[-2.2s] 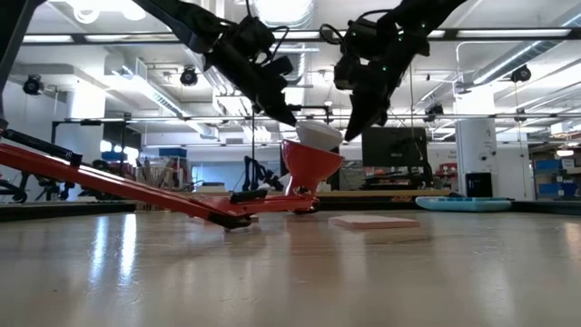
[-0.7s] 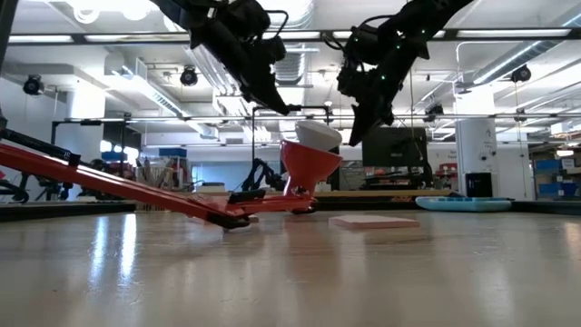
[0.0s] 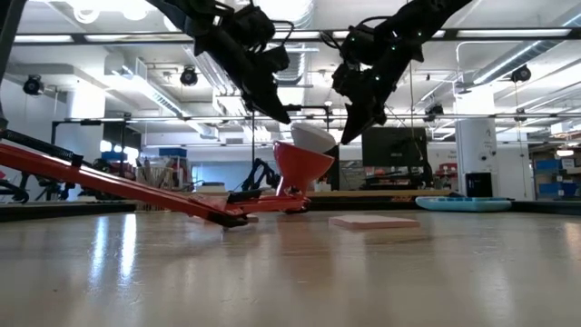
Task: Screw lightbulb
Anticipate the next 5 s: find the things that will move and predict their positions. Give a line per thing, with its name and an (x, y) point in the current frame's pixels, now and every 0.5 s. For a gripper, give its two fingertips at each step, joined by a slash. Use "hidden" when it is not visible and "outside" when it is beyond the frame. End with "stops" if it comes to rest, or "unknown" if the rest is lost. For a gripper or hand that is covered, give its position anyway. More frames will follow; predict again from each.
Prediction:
white light bulb: (309, 145) (309, 145) (305, 144) (313, 144) (310, 144) (291, 140) (282, 139) (274, 138) (269, 135) (267, 128) (284, 100)
red swing-arm desk lamp: (173, 185) (173, 185) (177, 185) (177, 185) (177, 185) (173, 185) (168, 185) (162, 185) (158, 185) stops
left gripper: (290, 124)/(287, 123) (290, 128)/(287, 126) (284, 126)/(281, 124) (287, 127)/(284, 125) (280, 130)/(277, 128) (267, 137)/(265, 136) (258, 137)/(256, 136) (249, 136)/(247, 134) (244, 136)/(242, 134) (242, 141)/(241, 139) (259, 110)/(257, 108)
right gripper: (342, 144)/(346, 142) (338, 150)/(332, 150) (330, 143)/(328, 142) (344, 149)/(343, 144) (340, 147)/(337, 144) (315, 144)/(310, 139) (298, 142)/(297, 138) (284, 141)/(287, 139) (270, 138)/(278, 138) (257, 134)/(270, 134) (257, 120)/(276, 121)

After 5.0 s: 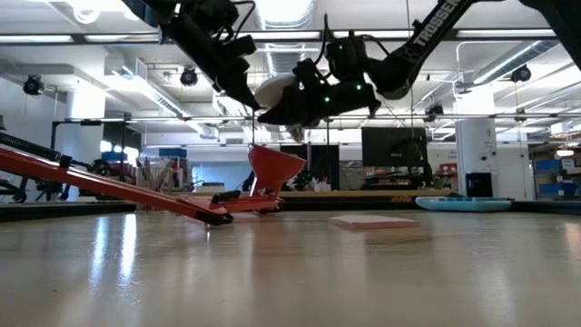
white light bulb: (284, 100) (302, 75) (368, 122) (466, 157) (519, 182) (534, 189) (534, 189) (533, 190) (539, 187) (544, 185) (558, 182)
left gripper: (259, 110)/(257, 108) (245, 90)/(243, 88) (221, 80)/(218, 79) (218, 61)/(215, 60) (221, 59)/(218, 58) (221, 47)/(218, 46) (194, 40)/(190, 39) (160, 35)/(156, 35) (155, 57)/(152, 58) (151, 80)/(147, 81) (149, 108)/(146, 108)
right gripper: (257, 120)/(276, 121) (286, 97)/(305, 99) (364, 146)/(384, 144) (488, 178)/(472, 173) (534, 181)/(512, 177) (479, 128)/(472, 125) outside outside outside (462, 78)/(465, 80) (456, 84)/(458, 86)

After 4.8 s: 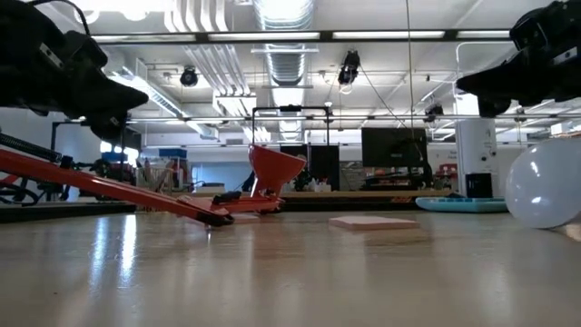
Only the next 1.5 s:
white light bulb: (550, 183) (571, 181) hidden hidden
left gripper: (149, 98)/(145, 98) (150, 122)/(147, 122) (149, 145)/(145, 144) (146, 161)/(143, 160)

